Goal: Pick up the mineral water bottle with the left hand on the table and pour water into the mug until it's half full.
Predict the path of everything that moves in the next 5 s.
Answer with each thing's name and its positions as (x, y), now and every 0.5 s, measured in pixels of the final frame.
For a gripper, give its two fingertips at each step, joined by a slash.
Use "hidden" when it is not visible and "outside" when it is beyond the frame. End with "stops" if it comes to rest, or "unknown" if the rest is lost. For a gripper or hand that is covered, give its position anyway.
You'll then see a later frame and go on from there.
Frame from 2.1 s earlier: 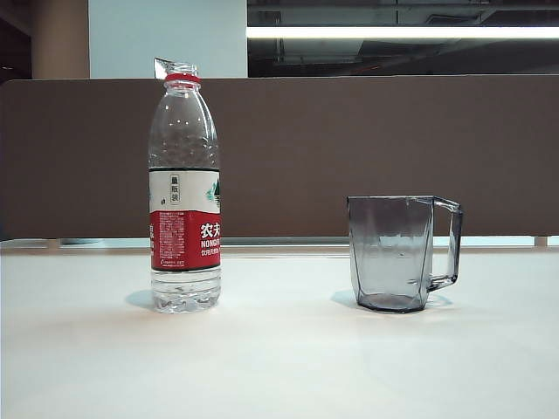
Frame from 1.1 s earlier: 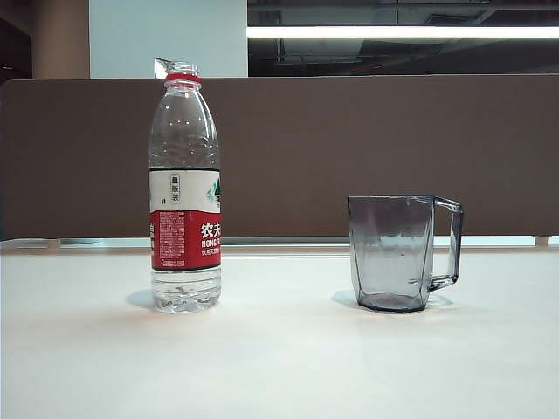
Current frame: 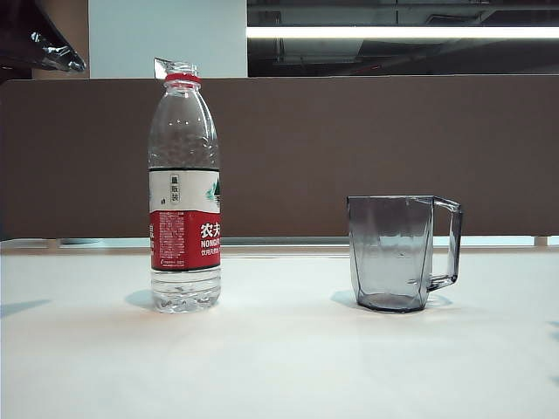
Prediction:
robot's left gripper: (71, 65)/(74, 64) (79, 98)/(130, 66) (76, 158)/(123, 135) (102, 210)/(150, 195) (131, 224)/(176, 210) (143, 218)/(193, 208) (152, 228)/(202, 220) (163, 219)/(211, 210) (190, 213)/(237, 202) (191, 225)/(238, 215) (191, 225)/(238, 215)

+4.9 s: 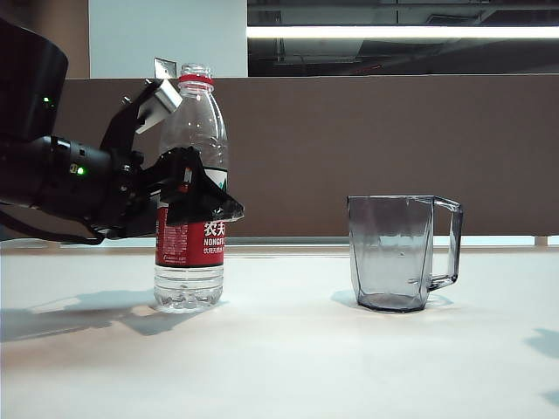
clear water bottle with red label: (192, 194) (193, 194) (195, 194) (197, 194) (197, 194) (197, 194) (210, 182) (229, 169) (246, 154) (254, 150) (283, 152)
robot's left gripper: (191, 225)/(238, 215) (191, 225)/(239, 215) (199, 224)/(233, 216) (202, 223)/(230, 217) (202, 223)/(231, 217) (202, 222)/(231, 215) (215, 201)/(244, 192) (233, 189)/(262, 181) (245, 179)/(270, 175) (246, 180)/(271, 186) (265, 168)/(290, 181)

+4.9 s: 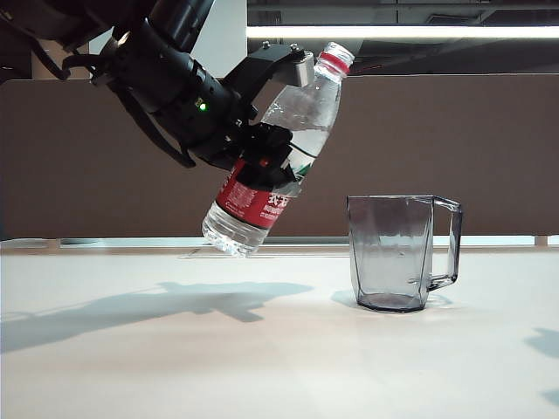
clear water bottle with red label: (281, 153) (289, 151) (299, 159) (308, 167) (304, 165) (299, 170) (300, 170) (301, 167) stops
robot's left gripper: (267, 175)/(293, 188) (268, 147)/(293, 162) (282, 178)/(301, 199) (293, 177)/(305, 204) (286, 170)/(294, 200) (283, 163)/(287, 195) (287, 170)/(287, 204) (291, 154)/(289, 189) stops

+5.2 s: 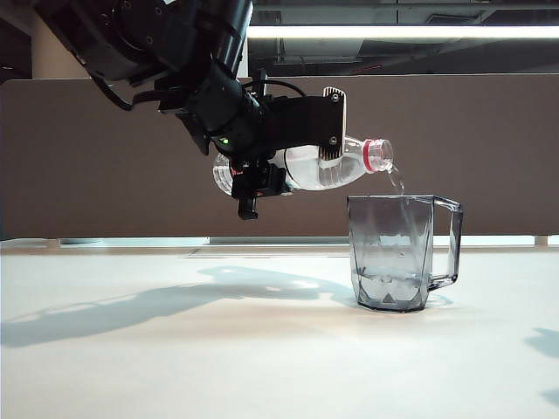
clear water bottle with red label: (299, 165) (297, 165) (297, 165) (297, 166) (297, 166) (297, 165) (297, 166) (296, 168) (296, 168) (299, 163) (310, 162)
robot's left gripper: (288, 154)/(286, 189) (287, 154)/(285, 189) (287, 154)/(285, 189) (287, 154)/(285, 189) (287, 154)/(285, 189) (287, 154)/(285, 189) (287, 154)/(285, 189) (287, 155)/(283, 190) (287, 155)/(283, 190) (285, 158)/(286, 191) (293, 171)/(309, 197)

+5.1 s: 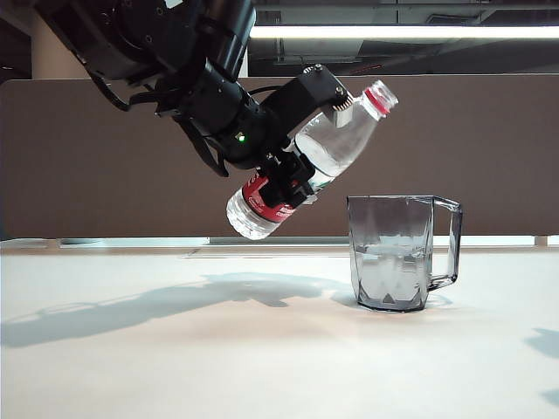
clear water bottle with red label: (311, 161) (278, 131) (250, 114) (218, 112) (170, 126) (141, 153) (126, 174) (123, 191) (120, 193) stops
robot's left gripper: (294, 171)/(310, 197) (270, 150)/(294, 161) (258, 140)/(282, 146) (213, 137)/(239, 135) (172, 154)/(198, 149) (140, 188)/(168, 183) (129, 204)/(159, 201) (123, 217)/(153, 215) (114, 215)/(164, 211) (110, 204)/(168, 201) (52, 196)/(116, 203)

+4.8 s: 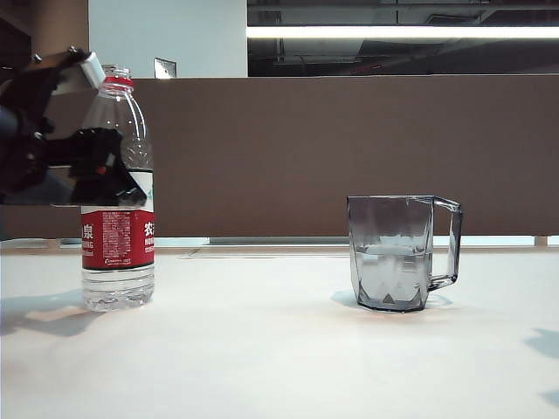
robot's left gripper: (79, 200)/(141, 201) (17, 147)/(55, 146) outside outside outside outside stops

